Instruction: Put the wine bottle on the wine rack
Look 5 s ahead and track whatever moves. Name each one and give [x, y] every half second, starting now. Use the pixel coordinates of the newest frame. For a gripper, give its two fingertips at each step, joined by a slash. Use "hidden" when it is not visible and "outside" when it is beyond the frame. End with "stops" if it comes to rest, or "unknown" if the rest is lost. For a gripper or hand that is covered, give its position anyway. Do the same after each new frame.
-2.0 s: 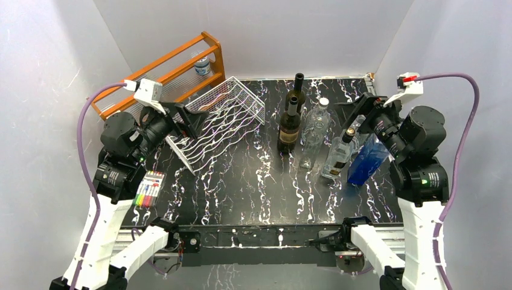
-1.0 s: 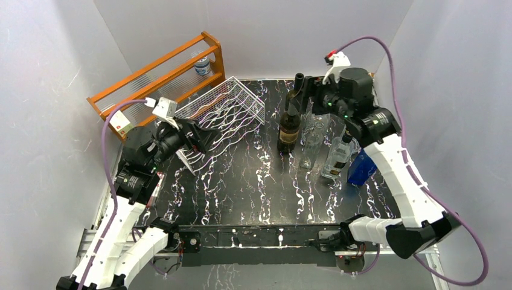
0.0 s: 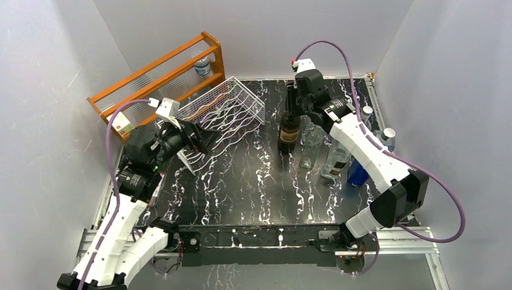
dark wine bottle with brown label: [289, 128] [277, 136] [260, 155] [254, 166] [249, 173] [244, 174] [241, 172] [237, 158] [235, 144] [235, 137] [231, 142]
robot's left gripper: [200, 124]/[220, 130] [215, 134]/[231, 141] [229, 155]/[242, 160] [229, 154]/[242, 168] [236, 164]/[245, 179] [238, 171]/[245, 187] [239, 175]/[243, 189] [227, 157]/[236, 174] [220, 134]/[230, 153] [219, 126]/[227, 146] [221, 132]/[225, 152]
robot's right gripper: [290, 105]/[298, 104] [277, 115]/[285, 112] [261, 136]/[266, 131] [260, 144]/[266, 141] [259, 145]/[265, 143] [254, 145]/[260, 143] [253, 144]/[258, 142] [252, 147]/[263, 140] [264, 136]/[281, 128] [261, 128]/[279, 117] [260, 149]/[273, 133]

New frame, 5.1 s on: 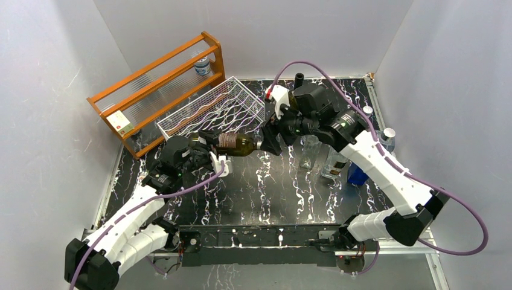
dark wine bottle with brown label: [230, 143] [230, 152] [231, 156] [231, 157] [235, 155] [244, 149] [249, 150] [244, 170] [235, 174] [224, 170] [219, 170]
robot's left gripper: [221, 131]/[225, 151] [221, 138]/[223, 157] [223, 141]/[224, 160] [223, 143]/[224, 161] [223, 137]/[224, 159] [216, 130]/[226, 155] [195, 124]/[219, 134] [188, 124]/[212, 124] [181, 117]/[206, 119] [183, 115]/[208, 119] [185, 115]/[211, 119]
robot's right gripper: [261, 147]/[274, 130] [254, 167]/[263, 152] [252, 181]/[258, 167] [256, 178]/[258, 172] [261, 176]/[264, 170] [271, 175]/[276, 169] [274, 182]/[279, 177] [268, 191]/[274, 187] [260, 202]/[266, 198] [247, 203]/[252, 199] [240, 199]/[245, 195]

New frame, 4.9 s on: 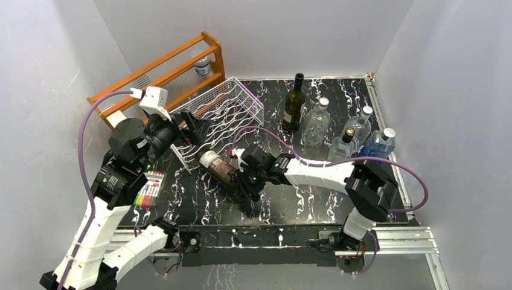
dark wine bottle with brown label: [221, 170] [211, 168] [200, 159] [190, 153] [189, 150] stops
robot's left gripper: [185, 115]/[211, 119] [185, 115]/[211, 119] [185, 113]/[211, 117] [186, 113]/[211, 117] [184, 113]/[210, 117] [184, 113]/[210, 118] [183, 113]/[209, 117] [172, 111]/[200, 117] [172, 119]/[200, 125] [189, 124]/[213, 131] [193, 124]/[217, 132]
robot's right gripper: [238, 199]/[244, 195] [227, 198]/[232, 195] [210, 187]/[216, 184] [199, 181]/[205, 179] [196, 180]/[202, 178] [190, 177]/[201, 174] [193, 176]/[209, 170] [208, 160]/[226, 153] [261, 119]/[283, 115] [297, 114]/[320, 114] [314, 125]/[325, 125]

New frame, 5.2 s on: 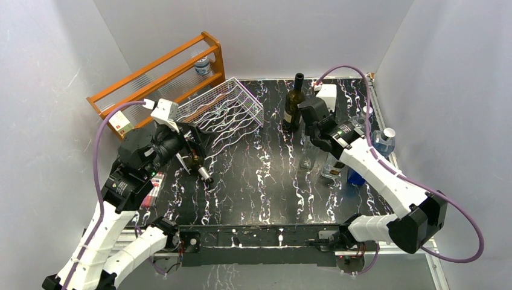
clear glass wine bottle: [311, 144] [289, 156] [266, 167] [253, 169] [245, 167] [242, 166] [240, 159] [245, 161] stops
robot's left gripper: [193, 124]/[217, 132] [201, 128]/[223, 136] [225, 152]/[240, 163] [238, 161]/[250, 174] [241, 168]/[253, 183] [243, 171]/[249, 182] [242, 161]/[248, 174] [241, 150]/[244, 165] [243, 151]/[242, 166] stops
robot's right gripper: [314, 125]/[324, 125] [300, 129]/[309, 128] [270, 143]/[276, 140] [263, 142]/[269, 141] [261, 141]/[267, 141] [257, 138]/[262, 138] [257, 137]/[269, 135] [263, 143]/[278, 135] [258, 161]/[270, 150] [254, 177]/[265, 166] [250, 182]/[257, 175]

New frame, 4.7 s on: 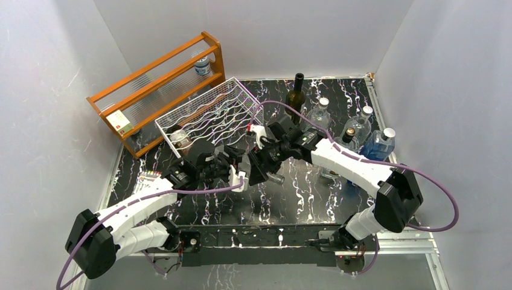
clear glass wine bottle: [248, 163] [250, 163] [255, 155] [254, 157] [244, 159] [231, 160] [220, 154] [213, 145] [210, 141] stops
robot's left gripper: [244, 152]/[242, 167] [245, 148]/[243, 169] [242, 143]/[242, 169] [218, 124]/[237, 147] [215, 113]/[239, 125] stops
robot's right gripper: [250, 182]/[258, 174] [251, 181]/[259, 174] [258, 176]/[268, 168] [259, 176]/[270, 170] [246, 182]/[257, 175] [229, 179]/[240, 174] [216, 171]/[227, 166] [209, 160]/[220, 156] stops

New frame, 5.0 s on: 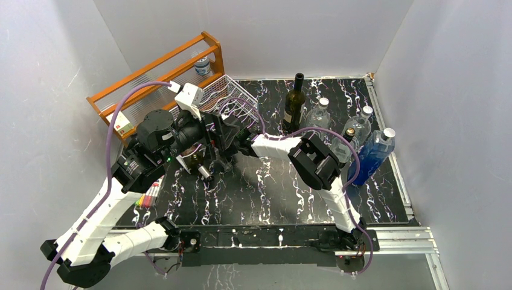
robot's right gripper: [205, 158]/[220, 154] [211, 162]/[227, 155] [213, 158]/[225, 153] [213, 153]/[223, 150] [207, 146]/[222, 141] [214, 150]/[230, 145] [223, 163]/[234, 158] [224, 164]/[229, 162] [220, 163]/[225, 161] [219, 156]/[234, 151] [251, 126]/[271, 122]

